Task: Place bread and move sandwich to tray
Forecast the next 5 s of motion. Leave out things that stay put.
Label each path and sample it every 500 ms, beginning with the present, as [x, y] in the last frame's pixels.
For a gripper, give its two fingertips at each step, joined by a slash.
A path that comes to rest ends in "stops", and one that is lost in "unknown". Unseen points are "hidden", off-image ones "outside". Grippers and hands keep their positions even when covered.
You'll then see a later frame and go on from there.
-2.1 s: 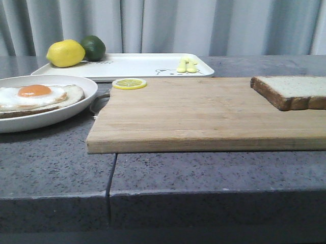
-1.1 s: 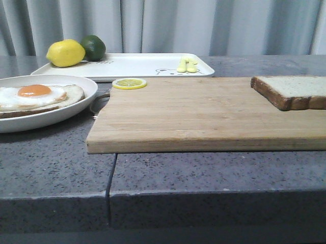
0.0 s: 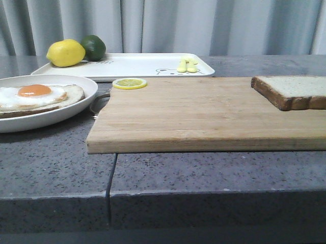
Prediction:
plain bread slice: [299, 92] [299, 92] [295, 91] [289, 76] [253, 34] [160, 7] [72, 18] [37, 44] [32, 70] [34, 78] [38, 80]
robot's right gripper: outside outside outside outside outside/[323, 4] outside outside [63, 23]/[69, 31] [67, 52]/[73, 59] [73, 60]/[84, 72] [71, 60]/[89, 78]

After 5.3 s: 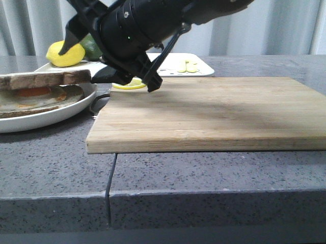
robot's right gripper: [70, 52]/[94, 76] [77, 20]/[103, 46] outside outside outside stops

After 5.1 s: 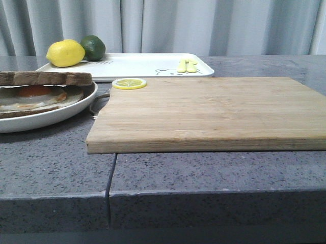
plain bread slice: [41, 78] [41, 78] [41, 78] [41, 78] hidden hidden hidden [121, 10] [125, 24] [129, 37] [130, 43]
round white plate: [31, 104] [31, 104] [31, 104] [33, 96] [44, 60] [54, 24] [85, 11] [110, 22] [120, 41] [125, 53] [126, 58]
bread slice with fried egg: [34, 100] [34, 100] [34, 100] [36, 92] [47, 55] [58, 18] [89, 5] [114, 17] [124, 38] [129, 50] [130, 55]
robot's left gripper: outside outside outside outside outside outside outside [88, 9]/[88, 8] [105, 30]/[105, 29] [105, 37]/[106, 37] [108, 48]/[108, 48]

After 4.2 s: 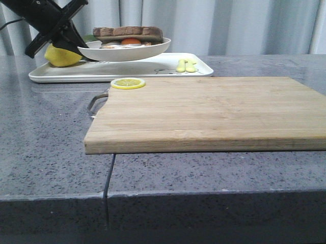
plain bread slice: [128, 34] [129, 39] [131, 45] [132, 49] stops
round white plate: [124, 50] [125, 55] [127, 60] [128, 65] stops
bread slice with fried egg: [128, 46] [129, 52] [130, 57] [131, 62] stops
robot's left gripper: [105, 35]/[106, 34] [106, 42]/[107, 41] [108, 48]/[109, 48] [107, 50]/[112, 44] [99, 44]/[108, 34] outside outside outside outside stops

